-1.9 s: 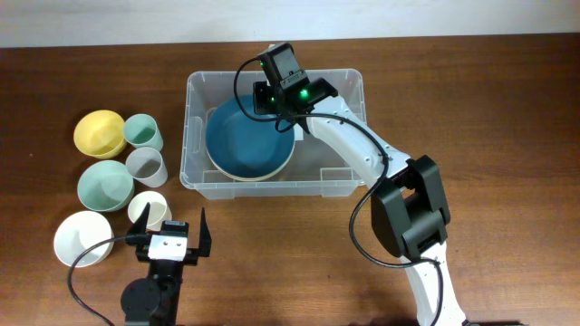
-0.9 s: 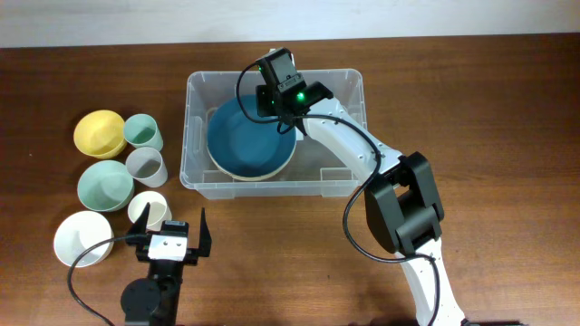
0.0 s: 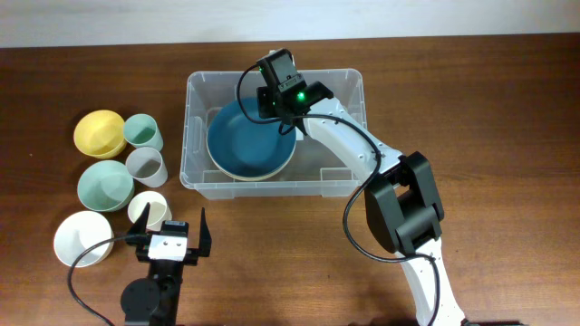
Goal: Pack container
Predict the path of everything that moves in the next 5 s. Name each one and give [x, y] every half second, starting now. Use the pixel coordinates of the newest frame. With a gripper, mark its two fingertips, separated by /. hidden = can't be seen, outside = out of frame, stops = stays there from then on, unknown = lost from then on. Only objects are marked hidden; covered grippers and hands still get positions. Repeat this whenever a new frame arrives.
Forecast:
robot's left gripper: [150, 204]/[201, 209] [150, 204]/[201, 209] [150, 204]/[201, 209] [150, 204]/[201, 209] [150, 204]/[201, 209] [150, 204]/[201, 209] [150, 204]/[201, 209] [150, 204]/[201, 209] [149, 202]/[200, 207] [132, 188]/[190, 192] [114, 119]/[174, 127]
robot's right gripper: [272, 98]/[272, 98] [274, 99]/[274, 99] [281, 101]/[281, 101] [279, 97]/[283, 96] [335, 37]/[387, 41] [493, 70]/[539, 100] [493, 97]/[534, 127] [490, 103]/[530, 132] stops

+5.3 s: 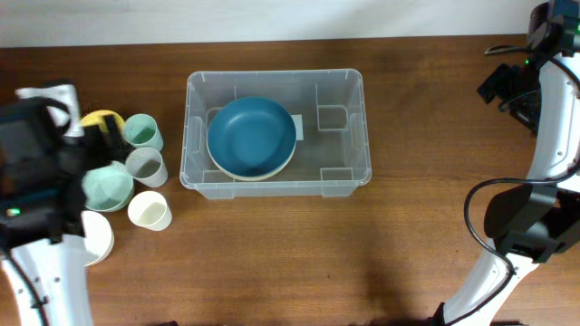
white bowl: [83, 239] [83, 239] [83, 239] [84, 239] [86, 238] [87, 239] [84, 238] [68, 234] [32, 186] [161, 85] [321, 93]
robot's left gripper: [50, 138]/[110, 124] [42, 214]/[85, 176] [37, 256]/[60, 205] [62, 286]/[76, 236] [72, 290]/[83, 243] [74, 290]/[82, 249] [79, 273]/[80, 265] [79, 267]/[79, 267] outside [178, 69]/[178, 69] [299, 100]/[299, 100]

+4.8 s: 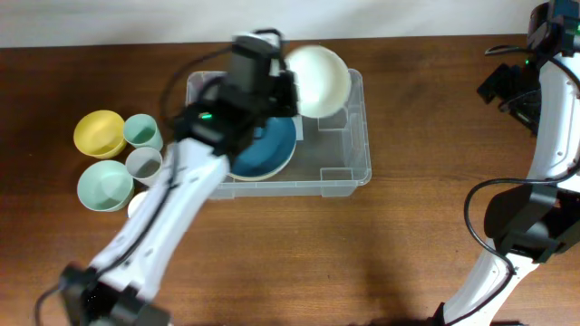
white bowl: [316, 81] [327, 111] [324, 130] [325, 134] [322, 145] [321, 151] stops
robot's left gripper: [288, 84]/[288, 84] [300, 110]/[300, 110] [299, 130]/[299, 130] [302, 132]/[306, 132] [299, 131]/[310, 132] [270, 109]/[301, 110] [84, 120]/[127, 92] [61, 212]/[86, 172] [89, 224]/[105, 196] [97, 215]/[102, 206] [98, 214]/[98, 214]

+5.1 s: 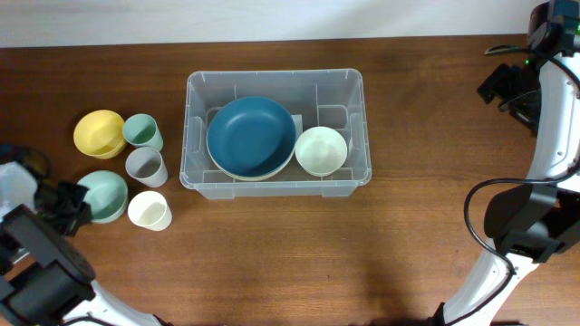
mint green bowl: [101, 197] [176, 167] [250, 137] [324, 108] [324, 124] [325, 137] [326, 141] [322, 149] stops
robot's left gripper: [93, 220]/[93, 220] [20, 201]/[20, 201] [176, 53]/[176, 53] [301, 111]/[301, 111] [300, 133]/[300, 133] [300, 137]/[300, 137] [302, 139]/[302, 139] [297, 140]/[307, 140] [279, 111]/[300, 112] [75, 104]/[119, 77] [41, 170]/[68, 133]

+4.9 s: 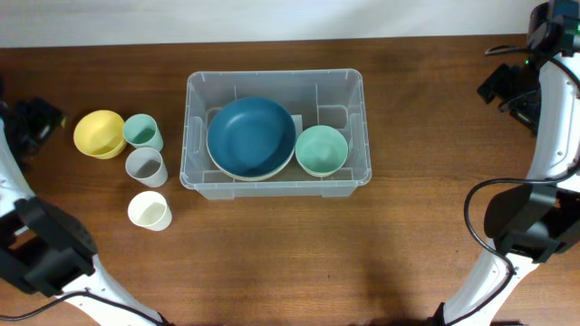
yellow bowl: [100, 134] [100, 138] [100, 141] [76, 136] [16, 120] [220, 32] [323, 114] [321, 128] [322, 141] [322, 147] [322, 148]
robot's left gripper: [35, 165]/[64, 127] [55, 169]/[82, 134] [83, 177]/[107, 148] [88, 169]/[88, 169] [0, 141]/[0, 141] [193, 44]/[193, 44] [301, 113]/[301, 113] [296, 128]/[296, 128] [305, 138]/[306, 139] [299, 137]/[309, 137] [249, 86]/[285, 85]

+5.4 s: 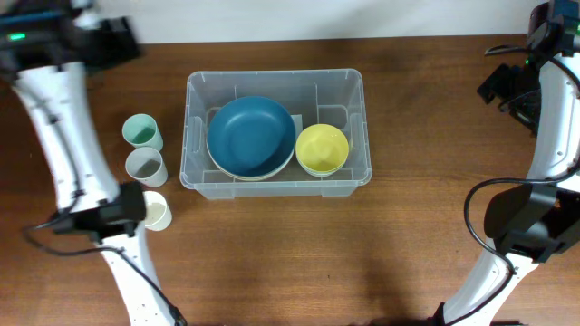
mint green cup: [143, 132] [143, 132] [143, 132] [143, 132] [125, 120] [132, 83] [236, 64] [300, 121] [308, 147] [308, 153] [308, 157]
robot's left gripper: [95, 67]/[141, 47] [88, 133]/[129, 112] [96, 139]/[136, 121] [104, 145]/[141, 130] [123, 138]/[123, 138] [73, 79]/[74, 79] [234, 58]/[235, 59] [299, 121]/[299, 121] [298, 140]/[299, 140] [297, 149]/[297, 149] [299, 149]/[299, 149]

